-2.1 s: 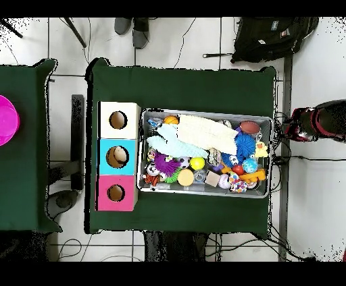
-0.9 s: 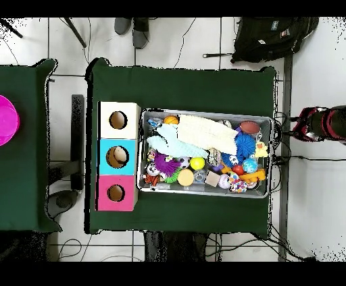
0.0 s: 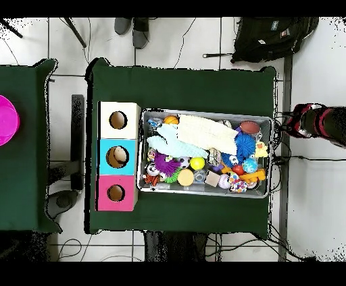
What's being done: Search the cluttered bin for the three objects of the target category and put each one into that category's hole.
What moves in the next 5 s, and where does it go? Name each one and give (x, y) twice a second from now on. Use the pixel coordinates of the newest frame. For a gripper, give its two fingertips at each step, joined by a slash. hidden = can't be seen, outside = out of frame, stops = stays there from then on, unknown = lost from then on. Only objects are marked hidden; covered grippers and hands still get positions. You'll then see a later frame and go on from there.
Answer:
gripper: (286, 125)/(290, 115) (283, 121)/(288, 110) (287, 115)/(293, 104) (286, 118)/(292, 108) (277, 121)/(283, 111) (264, 118)/(271, 110) (257, 111)/(265, 105) (250, 104)/(260, 100) (241, 103)/(251, 99) (246, 111)/(257, 107) (263, 118)/(274, 116)

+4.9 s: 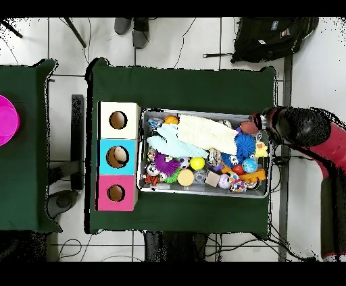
gripper: (258, 117)/(269, 114) (268, 119)/(279, 116) (260, 123)/(272, 121) (251, 131)/(262, 128) (246, 133)/(257, 130) (242, 138)/(253, 136) (242, 150)/(252, 148) (248, 157)/(258, 156) (250, 161)/(260, 160) (247, 162)/(257, 161) (245, 163)/(254, 162)

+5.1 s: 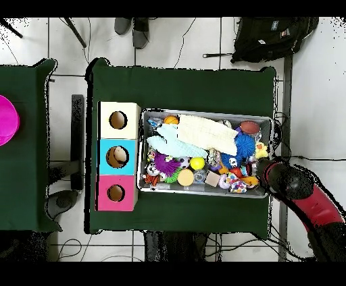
gripper: (245, 163)/(255, 163) (249, 168)/(253, 168) (249, 168)/(253, 167) (248, 168)/(252, 168) (244, 167)/(249, 166) (246, 155)/(246, 155) (246, 148)/(246, 148) (241, 149)/(249, 147) (239, 149)/(250, 147) (240, 147)/(251, 144) (248, 143)/(259, 141)

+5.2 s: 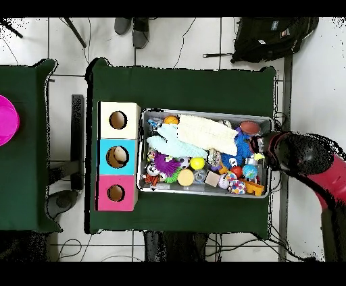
gripper: (253, 140)/(264, 138) (255, 137)/(266, 136) (253, 136)/(264, 137) (258, 138)/(269, 142) (260, 134)/(270, 140) (251, 131)/(261, 137) (244, 132)/(253, 139) (254, 127)/(262, 135) (267, 121)/(274, 130) (271, 114)/(276, 124) (267, 106)/(272, 117)

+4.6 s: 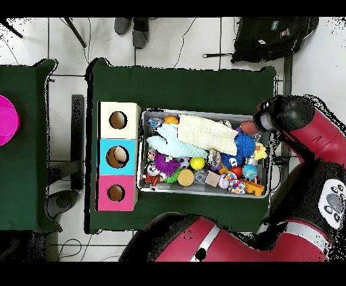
gripper: (270, 112)/(276, 122) (265, 105)/(270, 116) (263, 104)/(268, 115) (261, 102)/(266, 113) (263, 101)/(268, 112) (265, 98)/(270, 109) (264, 97)/(269, 108) (262, 95)/(267, 107) (249, 90)/(254, 102) (245, 88)/(248, 101) (258, 90)/(261, 102)

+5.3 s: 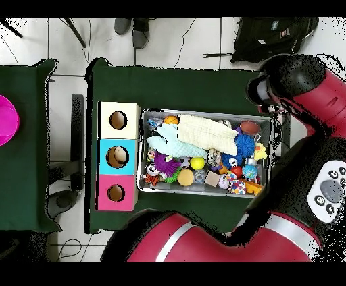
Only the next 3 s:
gripper: (267, 94)/(270, 107) (261, 93)/(263, 106) (254, 93)/(257, 106) (254, 98)/(256, 111) (254, 99)/(256, 112) (256, 96)/(258, 109) (257, 95)/(259, 107)

